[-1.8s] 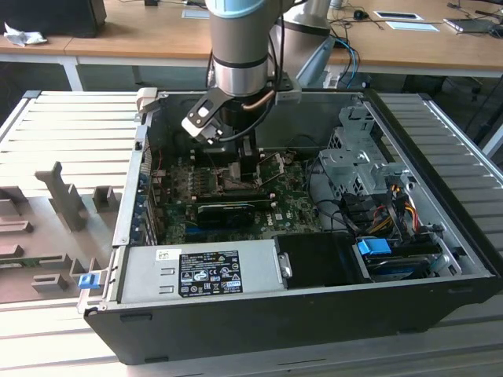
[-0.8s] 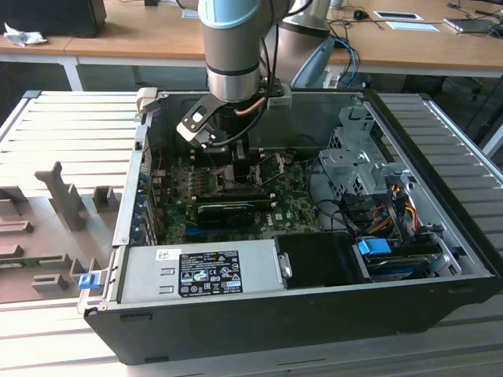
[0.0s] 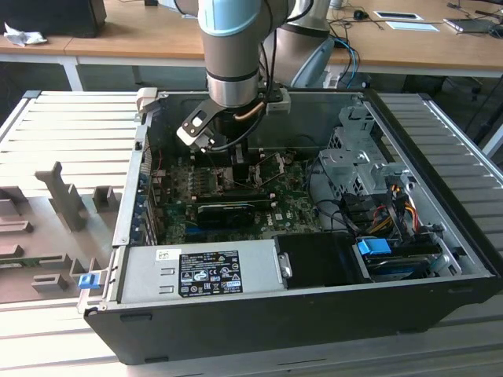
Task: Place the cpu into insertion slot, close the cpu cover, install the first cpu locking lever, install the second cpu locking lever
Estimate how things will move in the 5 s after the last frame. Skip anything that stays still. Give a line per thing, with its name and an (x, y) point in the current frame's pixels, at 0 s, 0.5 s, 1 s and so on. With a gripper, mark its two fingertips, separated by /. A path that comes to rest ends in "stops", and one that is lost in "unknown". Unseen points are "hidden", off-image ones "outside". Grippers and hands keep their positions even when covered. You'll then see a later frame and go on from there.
gripper: (243, 193)/(240, 177) (243, 194)/(241, 178) (243, 195)/(240, 178) (243, 196)/(240, 177) (243, 195)/(241, 179) (243, 195)/(241, 178) (244, 195)/(240, 176) (244, 193)/(241, 174) (244, 191)/(241, 173) (243, 187)/(241, 178) (242, 180)/(242, 180)

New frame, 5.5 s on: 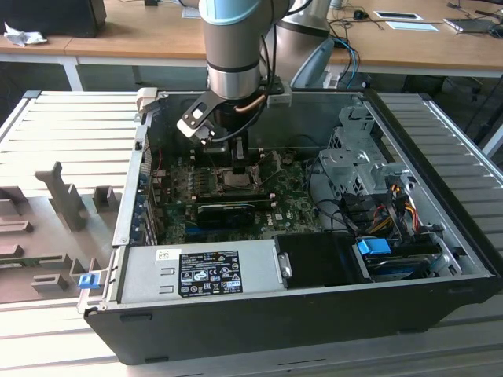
gripper: (242, 179)/(242, 179) (245, 179)/(244, 179) (246, 178)/(246, 178) (246, 175)/(246, 175) (246, 174)/(246, 174) (246, 173)/(246, 173) stops

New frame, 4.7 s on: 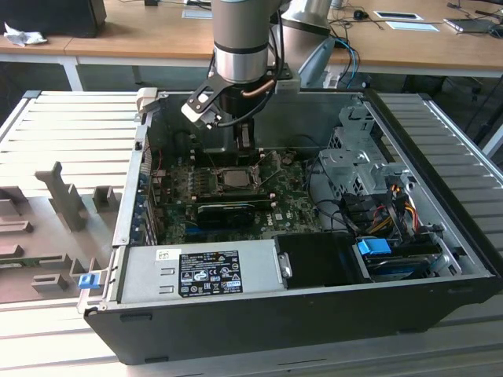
gripper: (246, 170)/(246, 170) (246, 169)/(246, 169) (246, 168)/(246, 168) (246, 165)/(246, 165) (247, 162)/(247, 161) (247, 160)/(247, 160) (250, 160)/(250, 160) (252, 160)/(252, 160) (254, 160)/(254, 159) (257, 159)/(257, 159) (259, 159)/(259, 158)

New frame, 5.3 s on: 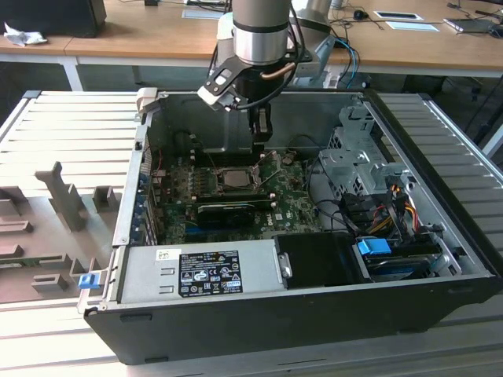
gripper: (260, 158)/(260, 158) (262, 158)/(262, 158) (263, 158)/(263, 157) (265, 157)/(265, 157) (267, 157)/(267, 157) (270, 157)/(270, 156) (273, 156)/(273, 156) (280, 158)/(280, 158) (291, 161)/(291, 160) (293, 164)/(293, 164) (289, 165)/(289, 165)

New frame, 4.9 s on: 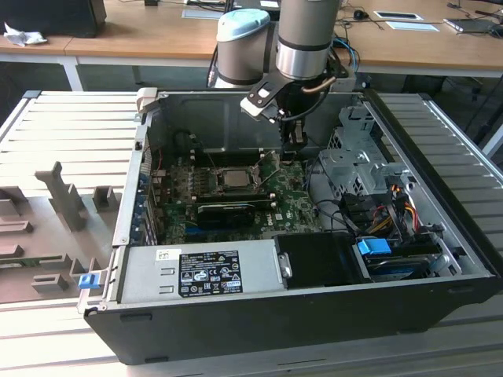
gripper: (291, 165)/(291, 164) (285, 165)/(285, 165) (283, 165)/(283, 165) (282, 165)/(282, 165) (280, 166)/(280, 165) stops

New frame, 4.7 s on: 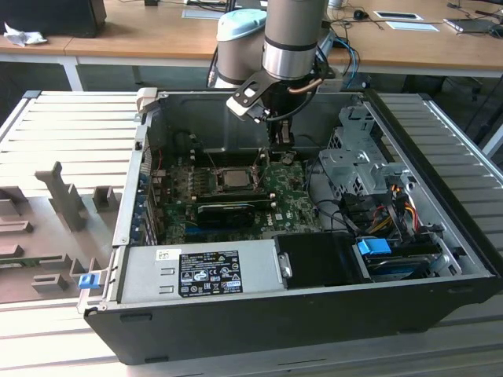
metal CPU cover frame: (261, 165) (260, 164) (260, 164) (259, 164) (259, 164) (258, 164) (257, 164) (257, 164) (256, 164) (253, 166) (241, 176)
gripper: (277, 166)/(277, 166) (276, 166)/(276, 166) (275, 166)/(275, 166) (275, 166)/(275, 166) (275, 166)/(275, 166) (274, 166)/(274, 166) (273, 166)/(272, 166) (270, 166)/(270, 166) (269, 166)/(269, 166) stops

